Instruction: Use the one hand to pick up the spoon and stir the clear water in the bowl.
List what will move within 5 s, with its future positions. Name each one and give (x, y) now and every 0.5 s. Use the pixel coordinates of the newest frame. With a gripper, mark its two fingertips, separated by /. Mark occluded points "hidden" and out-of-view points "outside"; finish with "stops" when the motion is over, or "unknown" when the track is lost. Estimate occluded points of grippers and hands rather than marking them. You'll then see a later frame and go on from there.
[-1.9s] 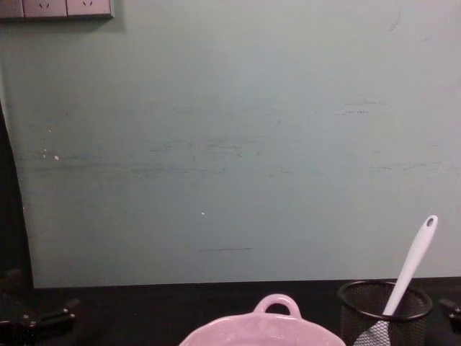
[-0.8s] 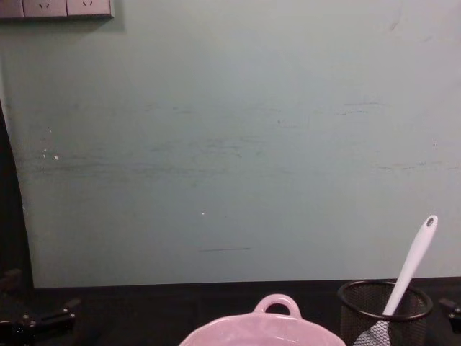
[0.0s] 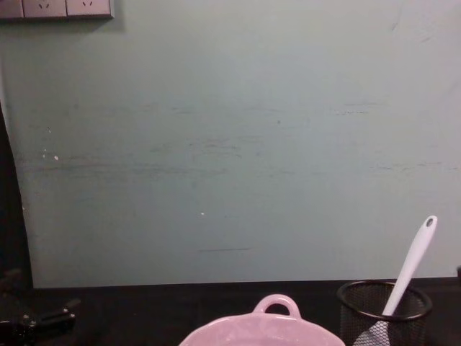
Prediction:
white silicone spatula: (395, 298) (395, 298) (395, 298) (395, 298) (395, 298) (395, 296) (393, 280) (387, 252) (383, 242) (382, 241) (372, 204)
robot's right gripper: outside (427, 239)/outside (403, 214)/(443, 240) (391, 214)/(426, 244) (396, 217)/(416, 235) (410, 225)/(415, 230) (406, 192)/(412, 195) (372, 158)/(379, 158) (354, 153)/(360, 152) (354, 153)/(360, 152) (349, 124)/(355, 123)

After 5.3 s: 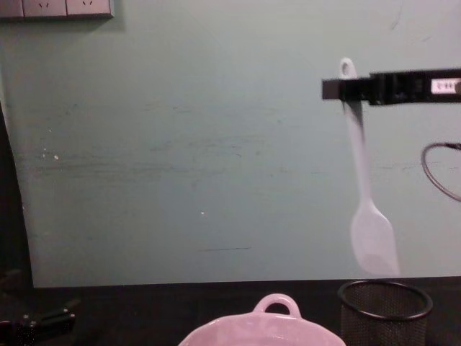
white silicone spatula: (364, 176) (303, 170) (271, 237) (250, 278) (246, 278) (243, 279) (236, 283) (227, 291) (218, 298) (239, 291) (261, 284)
robot's right gripper: (327, 89)/(332, 88) (271, 80)/(277, 79) (232, 166)/(237, 165) (219, 195)/(225, 193) (199, 205)/(205, 203) (205, 201)/(211, 200) (244, 198)/(250, 196) (232, 206)/(238, 204) (191, 210)/(197, 208) (202, 194)/(208, 193) (246, 195)/(252, 193)

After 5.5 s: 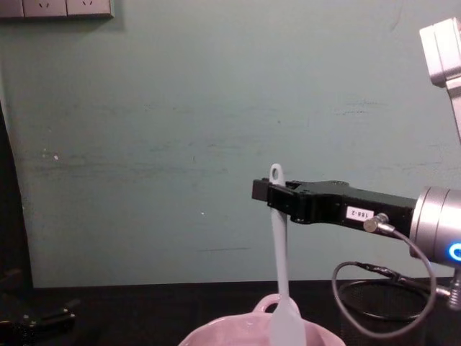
white silicone spatula: (283, 277) (269, 274) (255, 272) (251, 271) (268, 282) (239, 295) (223, 289) (245, 278) (275, 286) (248, 294) (218, 298)
robot's right gripper: (258, 188)/(264, 186) (206, 209)/(212, 207) (188, 195)/(194, 193) (229, 184)/(234, 183) (253, 192)/(259, 191) (215, 210)/(221, 208) (191, 200)/(198, 199) (223, 192)/(228, 191) (258, 197)/(264, 196) (231, 214)/(237, 212) (191, 210)/(198, 208)

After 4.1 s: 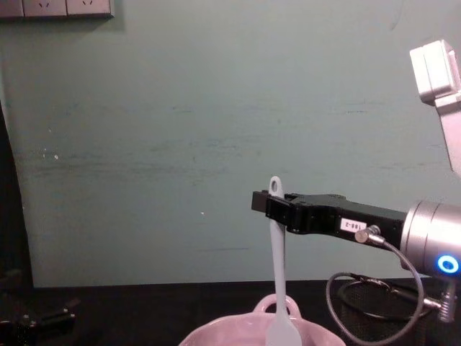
white silicone spatula: (280, 288) (240, 296) (220, 296) (250, 287) (275, 288) (247, 297) (224, 289) (260, 277) (260, 269) (251, 259) (306, 219)
robot's right gripper: (257, 199)/(263, 198) (222, 216)/(228, 214) (192, 208)/(198, 207) (233, 195)/(239, 194) (258, 201)/(264, 200) (222, 211)/(228, 210) (196, 199)/(202, 199) (239, 191)/(244, 190) (250, 188)/(256, 188) (229, 164)/(236, 163) (276, 83)/(282, 83)

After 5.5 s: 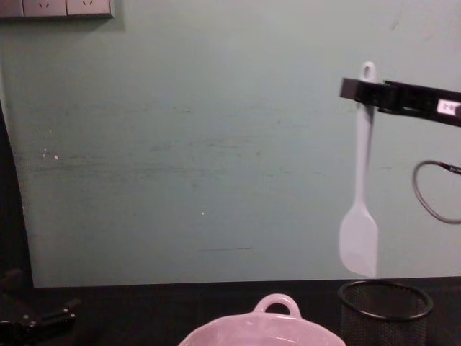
white silicone spatula: (362, 179) (382, 233) (378, 271) (382, 293) (399, 296) stops
robot's right gripper: (346, 88)/(352, 88) (374, 146)/(380, 146) (372, 191)/(378, 192) (378, 208)/(386, 210) (414, 169)/(444, 176) (456, 196)/outside (452, 273)/outside (423, 274)/outside (430, 286)/outside stops

